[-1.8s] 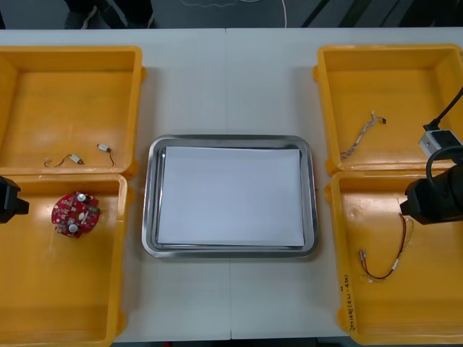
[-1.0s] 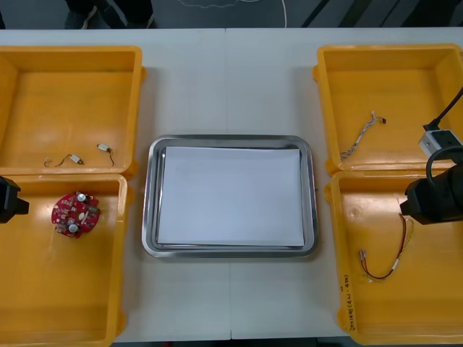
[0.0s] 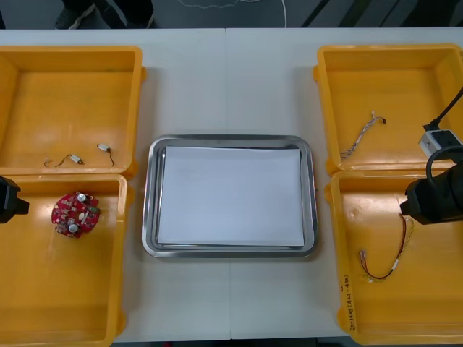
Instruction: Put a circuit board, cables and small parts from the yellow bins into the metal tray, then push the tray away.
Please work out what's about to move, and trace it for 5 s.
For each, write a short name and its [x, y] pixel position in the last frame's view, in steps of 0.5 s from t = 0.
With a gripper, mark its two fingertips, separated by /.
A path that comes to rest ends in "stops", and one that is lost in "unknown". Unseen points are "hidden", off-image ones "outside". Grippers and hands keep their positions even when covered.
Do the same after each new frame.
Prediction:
robot's left gripper: [29, 209]/[1, 211] [29, 209]/[1, 211] [29, 209]/[1, 211] [29, 209]/[1, 211] [29, 209]/[1, 211] [31, 210]/[3, 212] [46, 220]/[19, 220] [69, 226]/[44, 227] [83, 223]/[60, 220] [85, 224]/[63, 221] [90, 221]/[68, 218]
robot's right gripper: [399, 212]/[426, 209] [399, 212]/[426, 209] [399, 212]/[426, 209] [399, 212]/[426, 209] [399, 212]/[426, 209] [395, 222]/[421, 220] [396, 218]/[422, 228] [406, 240]/[433, 255] [400, 239]/[425, 253] [382, 244]/[404, 258] [378, 249]/[400, 263]

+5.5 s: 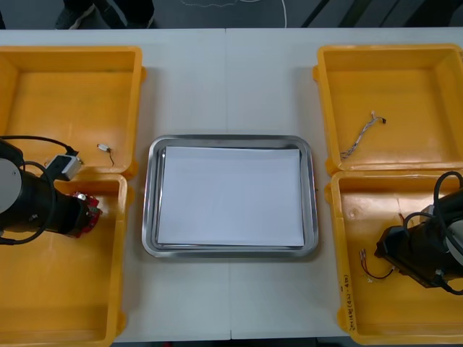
red, black and yellow cable: [389, 253] [389, 253] [386, 247] [381, 239] [377, 232] [371, 224] [362, 217] [353, 209] [349, 206] stops
robot's left gripper: [90, 222]/[68, 217] [88, 227]/[66, 223] [87, 227]/[65, 223] [87, 228]/[65, 223] [87, 228]/[67, 224] [79, 226]/[75, 225] [78, 227]/[74, 225] [68, 230]/[68, 230] [78, 234]/[56, 229] [80, 234]/[58, 229] [85, 239]/[63, 233]
robot's right gripper: [373, 255]/[394, 270] [372, 254]/[392, 269] [381, 257]/[382, 258] [382, 261]/[383, 261] [382, 254]/[383, 254] [374, 226]/[374, 226] [351, 211]/[351, 210] stops

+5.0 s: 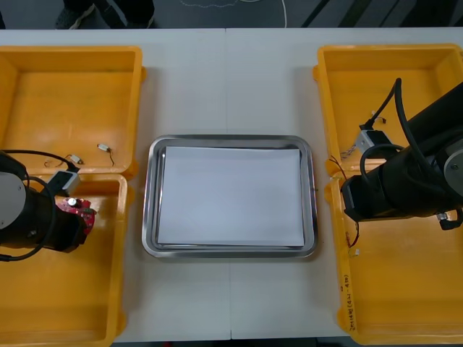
red circuit board: [70, 220] [70, 220] [71, 219] [72, 218] [71, 220] [63, 228] [40, 252] [39, 256] [43, 261] stops
robot's left gripper: [85, 239]/[63, 233] [86, 238]/[64, 232] [88, 237]/[66, 232] [78, 235]/[72, 233] [78, 236]/[72, 234] [68, 246]/[62, 243] [42, 277]/[35, 276] [44, 276]/[37, 274] [48, 281]/[42, 279] [55, 284]/[32, 279] [39, 266]/[15, 261]

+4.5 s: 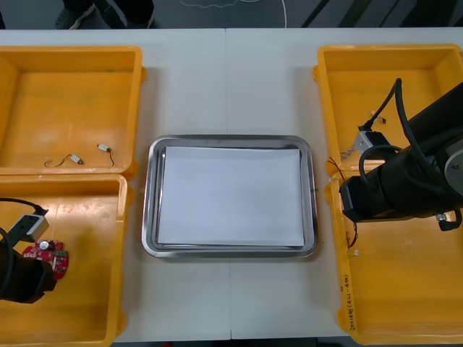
robot's left gripper: [55, 284]/[32, 279] [39, 266]/[15, 261] [46, 242]/[20, 253] [50, 235]/[26, 253] [59, 233]/[40, 255] [69, 231]/[52, 253] [70, 226]/[55, 247] [69, 233]/[53, 254] [73, 240]/[57, 262] [76, 239]/[60, 260] [73, 242]/[62, 257]

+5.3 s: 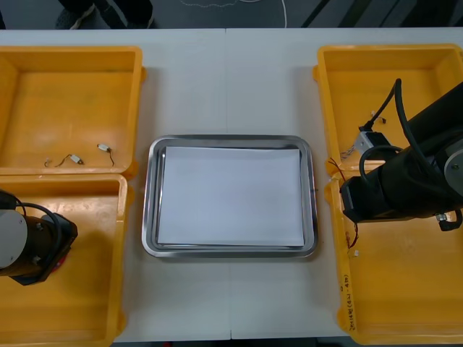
red circuit board: [43, 253] [41, 253] [36, 253] [48, 246] [53, 244] stops
robot's left gripper: [68, 249]/[67, 250] [68, 248]/[67, 249] [61, 249]/[60, 250] [49, 244]/[48, 244] [52, 241]/[46, 247] [62, 234]/[41, 256] [78, 227]/[60, 247] [86, 224]/[69, 244] [84, 224]/[66, 243] [84, 221]/[67, 240] [86, 221]/[69, 240]

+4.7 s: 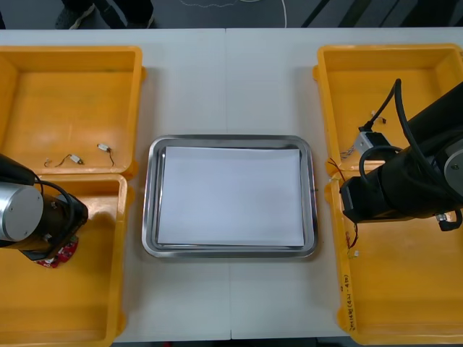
red circuit board: [53, 244] [55, 243] [58, 235] [48, 241] [32, 235] [33, 213] [69, 179] [113, 167] [154, 172] [181, 188] [186, 201]
robot's left gripper: [85, 221]/[68, 240] [86, 222]/[71, 239] [81, 230]/[79, 232] [73, 237]/[70, 240] [46, 242]/[44, 245] [47, 214]/[44, 217] [91, 182]/[88, 184] [134, 173]/[131, 175] [170, 181]/[166, 181] [200, 207]/[196, 208] [196, 225]/[193, 225]

